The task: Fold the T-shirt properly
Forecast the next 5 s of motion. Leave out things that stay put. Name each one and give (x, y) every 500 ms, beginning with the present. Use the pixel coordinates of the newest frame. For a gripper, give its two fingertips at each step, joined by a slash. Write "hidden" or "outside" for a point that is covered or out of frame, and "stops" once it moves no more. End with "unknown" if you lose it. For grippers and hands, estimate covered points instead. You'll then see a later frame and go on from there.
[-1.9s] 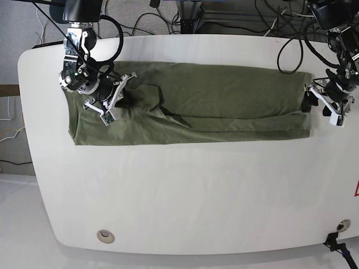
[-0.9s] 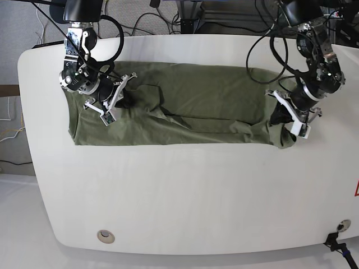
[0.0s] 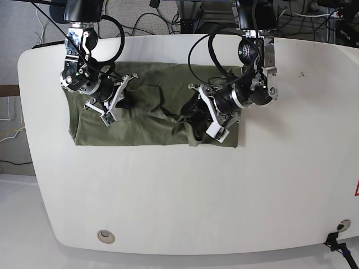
robot's left gripper: (192, 123)/(184, 117) (172, 137)/(163, 128) (219, 109)/(207, 95) (175, 96)/(164, 83) (203, 108)/(203, 108) (239, 106)/(239, 106) (200, 85)/(200, 85) (212, 90)/(212, 90) (233, 111)/(233, 111) (202, 84)/(202, 84) (185, 72)/(185, 72)

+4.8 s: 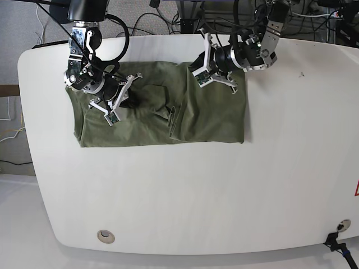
olive green T-shirt: (157, 104) (157, 103) (156, 102) (156, 101) (156, 101) (158, 101) (184, 104) (199, 106) (203, 104) stops
robot's left gripper: (189, 71)/(189, 71) (218, 111)/(218, 111) (235, 110)/(232, 108) (238, 111)/(236, 109) (239, 111)/(236, 109) (238, 110)/(236, 108) (237, 110)/(235, 108) (237, 110)/(235, 108) (237, 110)/(235, 108) (268, 142)/(265, 141) (281, 153)/(278, 151)
robot's right gripper: (136, 106)/(135, 106) (135, 106)/(135, 106) (132, 129)/(127, 131) (66, 119)/(44, 116) (93, 111)/(78, 106) (102, 109)/(99, 109) (140, 117)/(138, 118) (206, 120)/(204, 121) (234, 115)/(221, 126) (189, 121)/(175, 134) (171, 97)/(170, 98)

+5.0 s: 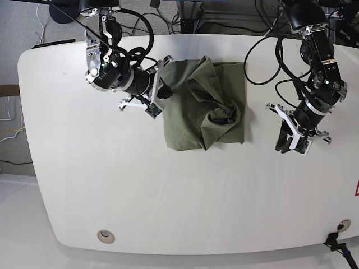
olive green T-shirt: (204, 103) (204, 102) (204, 102) (204, 102) (204, 102) (208, 105) (211, 107) (213, 109) (213, 109) (212, 112) (209, 117)
robot's left gripper: (281, 153)/(278, 151) (290, 150)/(287, 149) (297, 151)/(294, 150) (296, 149)/(292, 147) (252, 128)/(249, 126) (226, 98)/(223, 96) (238, 136)/(236, 134) (241, 142)/(239, 139) (244, 113)/(242, 111) (245, 120)/(242, 118) (230, 122)/(227, 120)
robot's right gripper: (171, 97)/(170, 98) (235, 91)/(234, 91) (199, 105)/(198, 105) (240, 137)/(240, 137) (208, 139)/(208, 139) (188, 139)/(188, 139) (175, 117)/(175, 117) (187, 137)/(187, 137) (203, 143)/(202, 144) (183, 168)/(183, 168) (189, 135)/(189, 135)

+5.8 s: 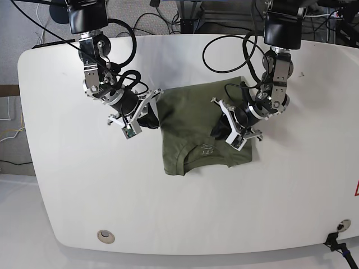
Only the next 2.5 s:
robot's left gripper: (217, 142)/(214, 140) (253, 151)/(249, 149) (265, 110)/(262, 109) (274, 39)/(271, 37) outside outside
robot's right gripper: (156, 129)/(156, 129) (161, 158)/(160, 159) (132, 127)/(132, 127) (120, 45)/(119, 45) outside outside

